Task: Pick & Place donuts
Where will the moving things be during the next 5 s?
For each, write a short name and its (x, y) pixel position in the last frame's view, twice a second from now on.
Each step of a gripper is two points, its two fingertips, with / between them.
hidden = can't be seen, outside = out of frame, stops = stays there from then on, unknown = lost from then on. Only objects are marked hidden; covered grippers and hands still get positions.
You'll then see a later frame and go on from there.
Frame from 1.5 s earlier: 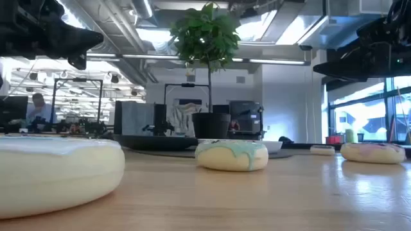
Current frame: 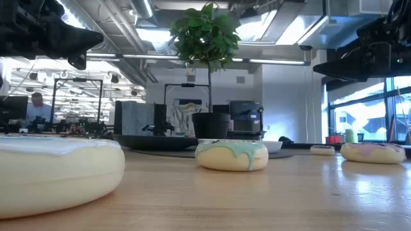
robot's right gripper: (314, 69)/(313, 69) (314, 69)/(313, 69) (314, 69)/(313, 69) (314, 69)/(313, 69) (314, 69)/(313, 69) (314, 69)/(313, 69) (323, 33)/(320, 37) (310, 28)/(306, 33) (301, 74)/(298, 81) (301, 95)/(303, 99) (315, 121)/(319, 123)

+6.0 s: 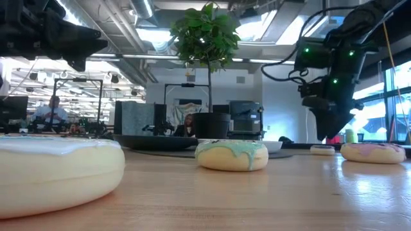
small pale donut with dark icing: (322, 150) (324, 150) (325, 151) (315, 143) (264, 113) (244, 126) (238, 134) (240, 141) (240, 141) hidden hidden
robot's right gripper: (320, 140)/(329, 139) (322, 149)/(331, 146) (325, 149)/(329, 148) (324, 143)/(325, 143) (259, 104)/(260, 104) (243, 127)/(244, 127) (240, 134)/(241, 134) (241, 139)/(242, 139) (242, 140)/(244, 140) (249, 120)/(252, 121) (280, 79)/(277, 84)

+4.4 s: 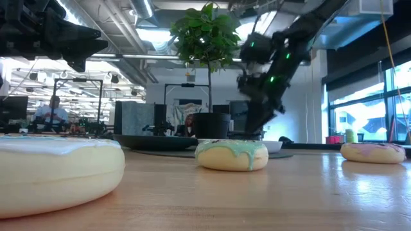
small orange-brown donut: hidden hidden hidden hidden hidden hidden hidden hidden hidden (82, 140) (115, 109)
robot's left gripper: (107, 44)/(100, 36) (107, 44)/(100, 36) (107, 43)/(100, 35) (107, 45)/(102, 37) (110, 51)/(107, 43) (88, 96)/(90, 92) (69, 128)/(76, 127) (67, 136)/(75, 135) (66, 141)/(75, 141) (76, 141)/(79, 141) (127, 99)/(127, 99)
robot's right gripper: (246, 130)/(250, 131) (274, 85)/(271, 88) (314, 89)/(312, 93) (324, 95)/(324, 98) (320, 96)/(319, 98) (300, 88)/(300, 92) (287, 88)/(287, 92) (286, 89)/(287, 92) (286, 89)/(286, 92) (287, 89)/(286, 92) (243, 61)/(244, 66)

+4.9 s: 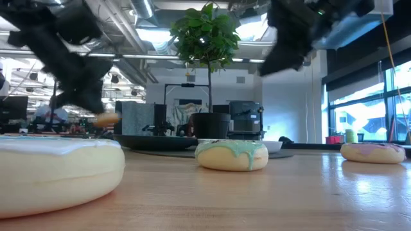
small orange-brown donut: (107, 119) (149, 70) (174, 48) (185, 45) (186, 44) (196, 55) (219, 88) (230, 119) (229, 130) (232, 134) (231, 134)
robot's left gripper: (110, 115)/(110, 115) (157, 58)/(157, 58) (176, 44)/(176, 44) (185, 40)/(186, 40) (183, 41)/(184, 41) (171, 35)/(176, 34) (149, 27)/(156, 26) stops
robot's right gripper: (256, 69)/(257, 74) (210, 39)/(213, 46) (183, 39)/(190, 45) (185, 44)/(190, 48) (187, 46)/(188, 47) (190, 51)/(190, 52) (232, 94)/(232, 95) (231, 121)/(232, 122) (232, 129)/(232, 130) (234, 133)/(235, 135) (232, 132)/(233, 134)

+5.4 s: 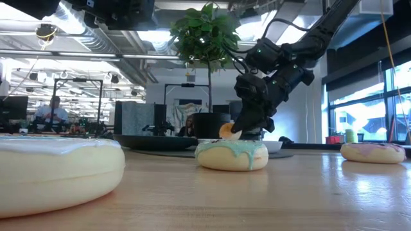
robot's left gripper: (149, 28)/(155, 27) (149, 28)/(155, 27) (149, 28)/(155, 27) (149, 28)/(155, 28) (149, 29)/(155, 28) (149, 29)/(155, 28) (149, 29)/(155, 28) (149, 29)/(155, 28) (150, 28)/(156, 28) (134, 20)/(141, 19) outside
robot's right gripper: (232, 133)/(233, 134) (232, 133)/(233, 135) (232, 140)/(233, 141) (232, 138)/(234, 142) (230, 136)/(234, 140) (235, 141)/(240, 144) (235, 141)/(239, 144) (235, 141)/(240, 144) (241, 129)/(245, 131) (267, 105)/(271, 105) (266, 101)/(270, 101)

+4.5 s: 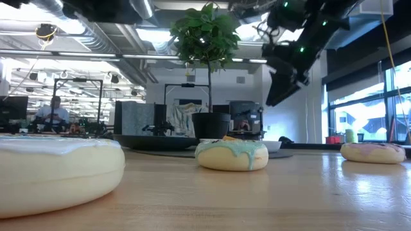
robot's left gripper: (134, 20)/(141, 19) outside (90, 81)/(85, 70) (5, 125)/(5, 122) outside outside outside outside outside outside outside

